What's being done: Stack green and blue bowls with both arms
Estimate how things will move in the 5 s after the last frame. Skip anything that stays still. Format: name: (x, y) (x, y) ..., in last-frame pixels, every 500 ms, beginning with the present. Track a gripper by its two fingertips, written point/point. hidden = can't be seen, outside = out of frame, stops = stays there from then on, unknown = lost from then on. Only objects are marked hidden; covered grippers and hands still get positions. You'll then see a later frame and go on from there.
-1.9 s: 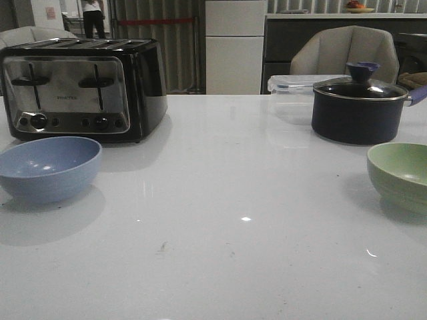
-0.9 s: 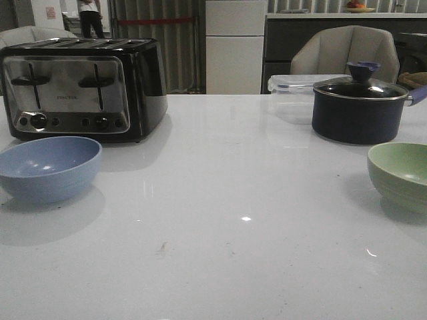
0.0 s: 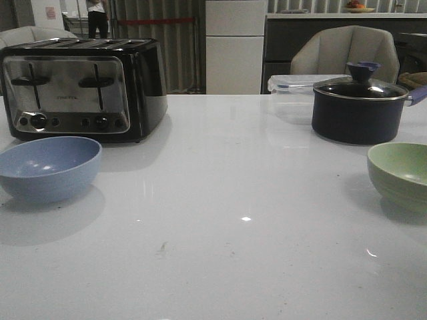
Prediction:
green bowl: (417, 178) (417, 178) (417, 178) (417, 178) (417, 178) (417, 177) (417, 177) (393, 138) (285, 136) (235, 171) (220, 200)
robot's right gripper: outside outside outside outside outside outside outside outside (305, 117)/(317, 116) (258, 174)/(270, 172) (251, 188)/(270, 183)

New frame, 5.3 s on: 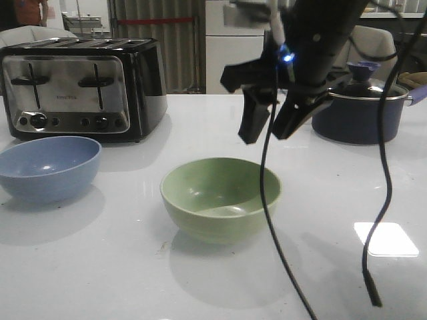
blue bowl: (49, 169) (49, 169) (49, 169) (49, 169) (49, 169) (49, 169) (49, 169) (49, 170) (92, 143) (169, 91) (216, 132)
robot's left gripper: outside outside outside outside outside outside/(17, 155) outside/(31, 175) (5, 178)/(15, 178) (10, 119)/(19, 119) (127, 77)/(135, 78) (175, 120)/(183, 121)
robot's right gripper: (246, 144)/(274, 139) (350, 70)/(384, 66) outside outside stops

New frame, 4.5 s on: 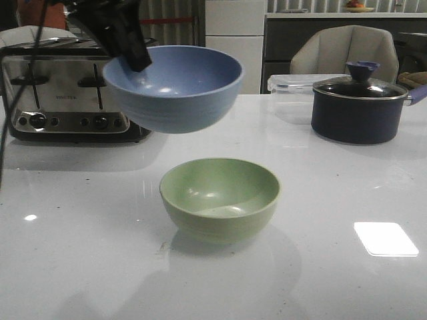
blue bowl: (173, 89) (218, 134) (220, 176) (219, 183) stops
robot's left gripper: (131, 77)/(140, 78) (175, 123)/(183, 124) (180, 161)/(187, 163) (175, 165)/(195, 169) (165, 123)/(196, 127) (70, 19)/(105, 19) outside outside outside outside outside

